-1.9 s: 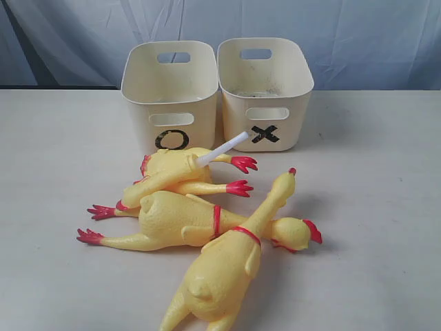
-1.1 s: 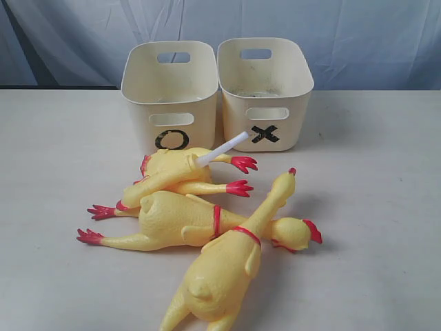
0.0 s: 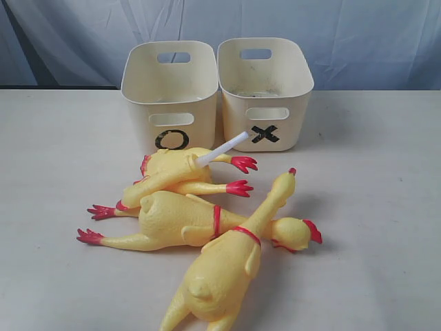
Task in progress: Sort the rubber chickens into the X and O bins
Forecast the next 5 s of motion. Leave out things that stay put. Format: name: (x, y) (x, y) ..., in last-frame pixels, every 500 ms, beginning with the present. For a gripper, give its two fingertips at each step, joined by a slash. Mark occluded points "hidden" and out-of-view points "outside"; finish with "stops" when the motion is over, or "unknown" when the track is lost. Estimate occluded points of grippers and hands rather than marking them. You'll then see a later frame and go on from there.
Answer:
robot's right gripper: outside outside outside outside (371, 181)/(371, 181) (293, 161)/(293, 161) (238, 161)/(238, 161) (173, 153)/(203, 166) (176, 157)/(210, 171) (180, 165)/(211, 181) (177, 162)/(207, 178)

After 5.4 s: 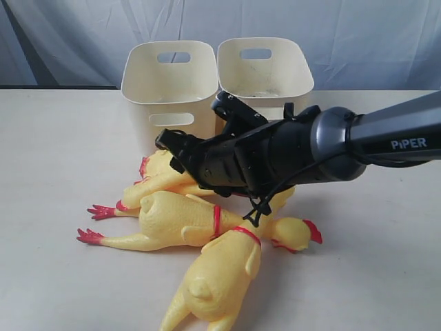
rubber chicken head with white tube: (172, 176) (172, 174) (171, 173) (184, 115) (211, 58) (273, 24) (266, 56) (272, 72) (273, 86) (273, 96) (273, 101)
robot's right gripper: (177, 160)/(207, 176) (181, 166)/(203, 178) (179, 160)/(201, 172) (164, 119)/(187, 135) (236, 25)/(263, 39) outside (260, 22)/(284, 19) (257, 45)/(279, 42) (251, 46)/(284, 41) (261, 18)/(297, 12) outside

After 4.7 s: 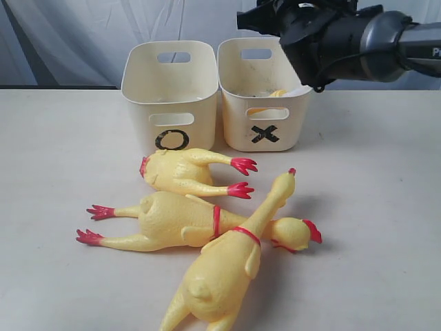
headless rubber chicken body: (188, 173) (188, 173) (188, 173) (188, 173) (188, 173) (188, 173) (190, 174) (195, 163) (192, 108) (203, 15) (219, 3)
robot's right gripper: (270, 4)/outside outside (194, 83)/(220, 61) (205, 138)/(226, 116) (202, 160)/(223, 141) (221, 167)/(229, 159) (224, 170)/(230, 165) (227, 151)/(233, 146) (235, 95)/(241, 89) outside outside

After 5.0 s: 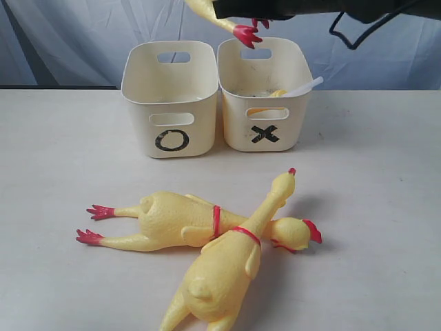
headless rubber chicken body: (219, 3) (246, 21) (252, 51) (258, 66) (263, 88) stops
robot's right gripper: outside (269, 28)/(277, 26) (273, 59)/(281, 57) (274, 61)/(288, 58) (269, 61)/(293, 57) (310, 40)/(340, 33) (357, 41)/(359, 41) (431, 160)/(431, 160) outside outside outside

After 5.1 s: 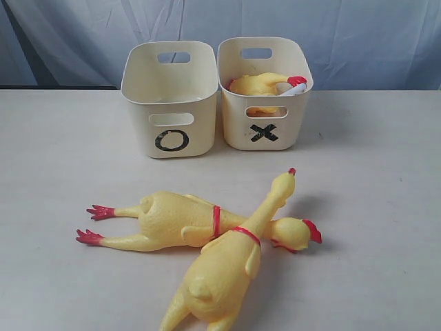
whole rubber chicken: (226, 266) (226, 266) (226, 266) (226, 266) (226, 266) (226, 266) (226, 266) (226, 266) (226, 266) (225, 264) (219, 256)
robot's left gripper: outside outside outside (57, 129)/(78, 138) (165, 147)/(182, 159) (237, 163)/(260, 180) (258, 187)/(281, 206) (253, 187)/(275, 208) (257, 191)/(281, 210) (257, 203)/(279, 221) (265, 209)/(274, 216)

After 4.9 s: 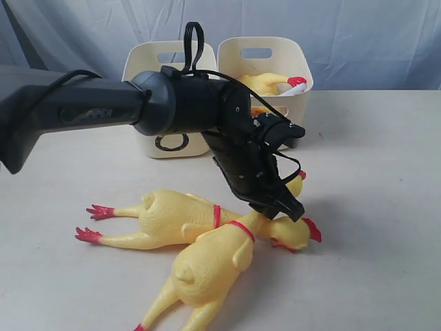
whole rubber chicken: (220, 259) (216, 247) (228, 168) (201, 87) (174, 37) (148, 6) (124, 9) (144, 21) (156, 41) (168, 61) (170, 65)
robot's left gripper: (265, 208)/(275, 215) (271, 198)/(280, 204) (288, 101)/(298, 106) outside outside outside outside outside outside outside (149, 4)/outside

